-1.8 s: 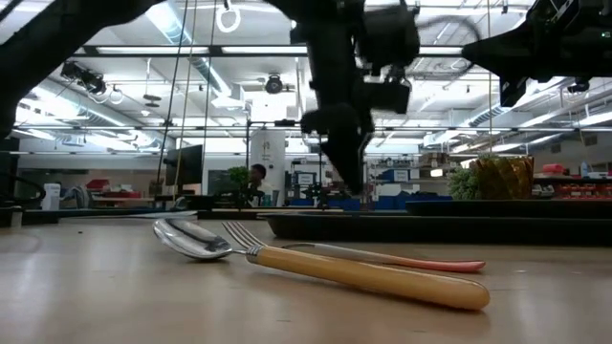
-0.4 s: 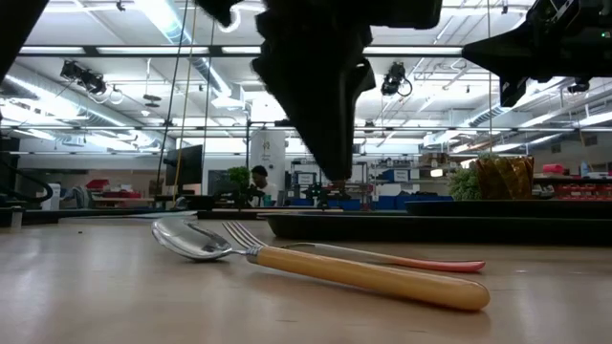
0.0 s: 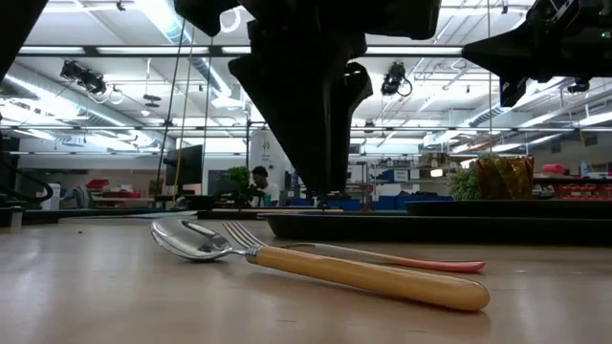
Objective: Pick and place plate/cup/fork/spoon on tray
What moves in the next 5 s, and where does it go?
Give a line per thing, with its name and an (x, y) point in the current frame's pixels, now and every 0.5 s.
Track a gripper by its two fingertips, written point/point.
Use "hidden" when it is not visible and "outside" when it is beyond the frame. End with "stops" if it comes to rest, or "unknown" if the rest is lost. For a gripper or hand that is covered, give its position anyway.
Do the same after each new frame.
fork with pink handle: (354, 253) (354, 253) (354, 253) (348, 253) (347, 197) (360, 175) (380, 195) (351, 219) stops
spoon with wooden handle: (320, 266) (320, 266) (320, 266) (320, 266) (320, 266) (320, 266) (320, 266) (320, 266) (320, 266) (317, 271) (312, 278)
left gripper: (318, 195)/(338, 192) (308, 242)/(320, 237) (302, 255)/(312, 251) (299, 255)/(307, 252) (317, 195)/(324, 192) (347, 172)/(354, 169) (373, 195)/(380, 192) (346, 214)/(357, 213) (344, 203)/(360, 202) (316, 216)/(340, 213) (278, 236)/(313, 231)

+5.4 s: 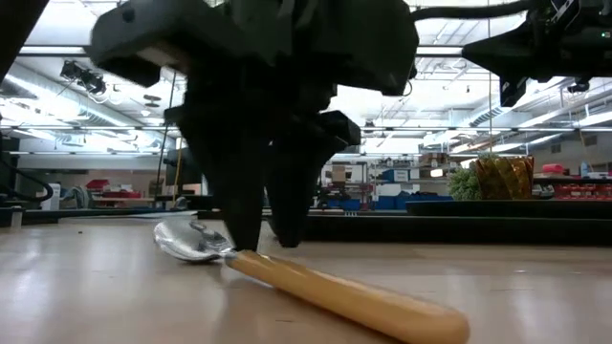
spoon with wooden handle: (308, 284) (302, 286) (296, 289) (302, 240) (308, 191) (316, 192) (327, 205) (328, 212) (330, 221) stops
left gripper: (246, 254)/(289, 247) (214, 265)/(258, 256) (183, 276)/(227, 264) (236, 228)/(263, 220) (290, 180)/(300, 176) (309, 184)/(317, 182) (323, 204)/(331, 203) (321, 210)/(332, 209) (300, 189)/(317, 187) (227, 131)/(240, 126) (195, 92)/(208, 77)

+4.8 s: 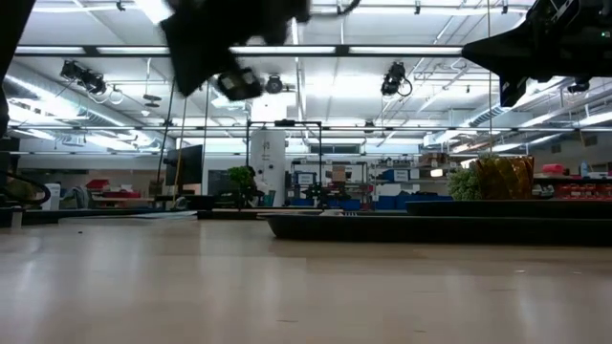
left gripper: (184, 97)/(194, 90) (211, 84)/(229, 58) (189, 27)/(192, 23) (167, 40)/(170, 36) (159, 63)/(161, 59) (154, 54)/(156, 51) stops

